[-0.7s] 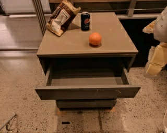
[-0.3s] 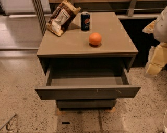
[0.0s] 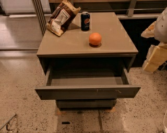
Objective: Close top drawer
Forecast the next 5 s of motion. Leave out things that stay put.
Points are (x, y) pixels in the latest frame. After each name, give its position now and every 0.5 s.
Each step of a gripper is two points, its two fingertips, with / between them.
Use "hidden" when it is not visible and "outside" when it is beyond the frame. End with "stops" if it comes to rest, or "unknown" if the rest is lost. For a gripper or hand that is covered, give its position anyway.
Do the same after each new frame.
gray top drawer: (87, 81) (87, 81) (87, 81) (87, 81) (87, 81) (87, 81) (87, 81) (87, 81) (87, 80) (87, 78) (87, 74)
gripper with yellow fingers: (141, 35)/(144, 72) (136, 61)/(137, 75) (129, 81)/(129, 86) (124, 93)/(124, 96) (124, 94)/(124, 97) (119, 96)/(120, 99) (115, 98)/(115, 101) (112, 99)/(112, 102) (110, 96)/(111, 99) (108, 92)/(109, 95) (108, 87)/(109, 90)

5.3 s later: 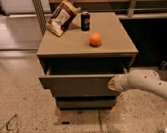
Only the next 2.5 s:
gray top drawer: (87, 72) (87, 69) (87, 66) stops
gripper with yellow fingers: (108, 84)/(109, 87) (109, 80)/(110, 83) (109, 77)/(110, 80) (109, 77)/(110, 80) (110, 81)/(111, 84) (111, 84)/(111, 87)

